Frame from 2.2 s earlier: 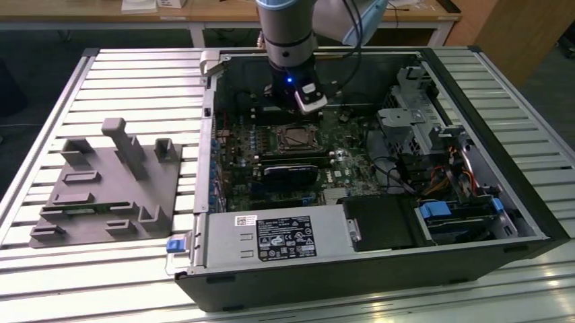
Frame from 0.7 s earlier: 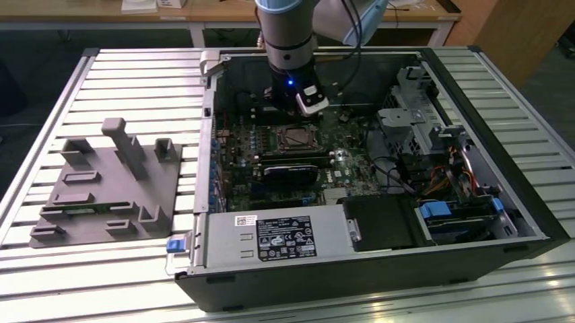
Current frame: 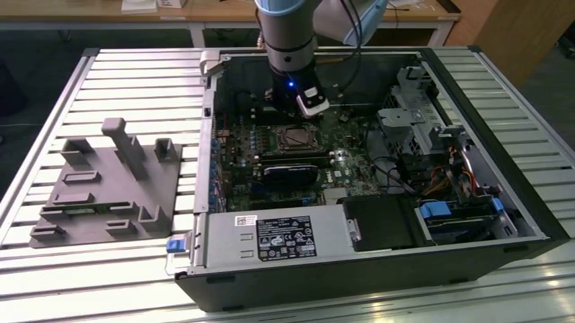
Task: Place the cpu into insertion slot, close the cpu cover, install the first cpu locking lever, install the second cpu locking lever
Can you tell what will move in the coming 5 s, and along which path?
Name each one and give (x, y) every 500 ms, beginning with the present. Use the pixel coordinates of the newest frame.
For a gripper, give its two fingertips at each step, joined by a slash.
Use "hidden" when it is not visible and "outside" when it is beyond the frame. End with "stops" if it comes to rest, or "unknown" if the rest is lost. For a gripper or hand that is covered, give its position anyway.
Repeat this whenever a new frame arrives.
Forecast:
gripper: (299, 126)/(299, 126) (300, 127)/(299, 127) (301, 128)/(300, 128) (301, 128)/(300, 128) (301, 126)/(301, 126) (302, 121)/(301, 121) (302, 120)/(302, 120) (301, 124)/(301, 124) (302, 128)/(301, 128) (303, 134)/(302, 134) (303, 138)/(303, 138)

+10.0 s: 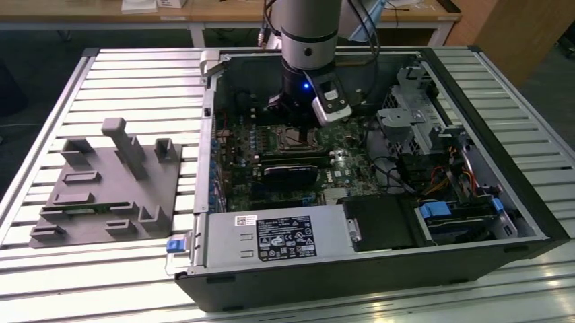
gripper: (304, 144)/(304, 144) (304, 146)/(304, 146) (302, 147)/(302, 147) (301, 146)/(301, 145) (300, 145)/(300, 145) (298, 147)/(298, 147) (294, 147)/(293, 147) (291, 149)/(291, 149) (291, 150)/(290, 150) stops

